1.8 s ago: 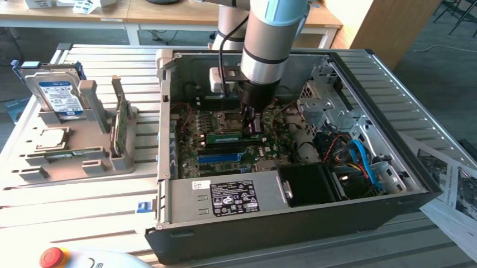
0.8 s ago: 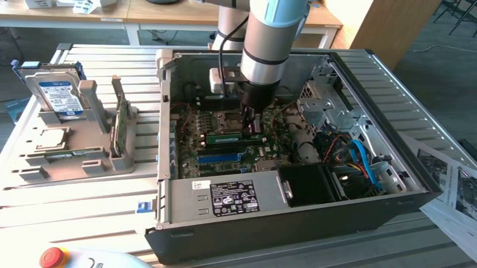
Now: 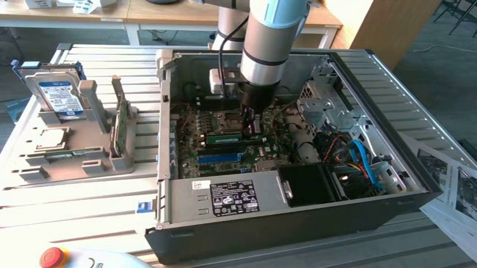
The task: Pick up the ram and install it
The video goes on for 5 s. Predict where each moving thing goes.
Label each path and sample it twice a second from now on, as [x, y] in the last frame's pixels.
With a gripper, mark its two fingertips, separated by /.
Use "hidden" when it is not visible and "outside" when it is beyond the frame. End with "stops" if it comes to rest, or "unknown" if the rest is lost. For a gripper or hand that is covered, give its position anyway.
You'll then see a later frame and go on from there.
gripper: [244, 138]/[244, 138] [244, 138]/[244, 138] [244, 138]/[244, 138] [244, 137]/[244, 139] [243, 135]/[245, 142] [243, 133]/[245, 143] [243, 133]/[245, 143] [243, 131]/[245, 140] [244, 126]/[246, 136] [245, 121]/[248, 131] [246, 116]/[249, 125]

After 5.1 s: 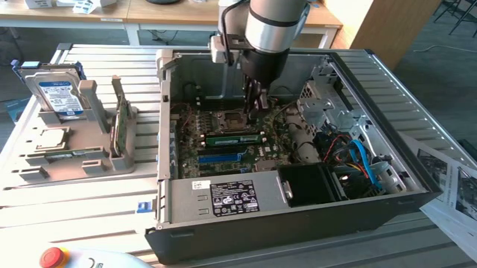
gripper: [247, 115]/[249, 124] [248, 109]/[250, 119] [249, 104]/[251, 113] [250, 98]/[253, 108] [251, 94]/[253, 104] [251, 92]/[254, 102] [252, 90]/[254, 99] [252, 89]/[254, 99] [252, 89]/[254, 99] [252, 90]/[254, 98] [253, 93]/[253, 94]

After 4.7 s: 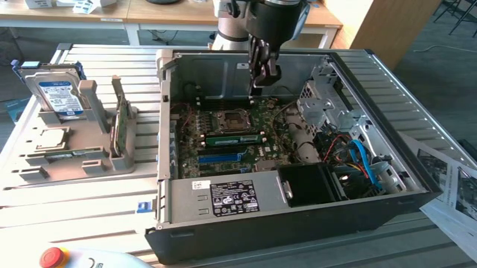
gripper: [252, 92]/[254, 96] [253, 93]/[253, 94] [253, 93]/[253, 94] [253, 93]/[253, 93] [254, 93]/[254, 93] [257, 94]/[257, 94] [260, 94]/[260, 94] [264, 95]/[264, 95] [267, 95]/[267, 95] stops

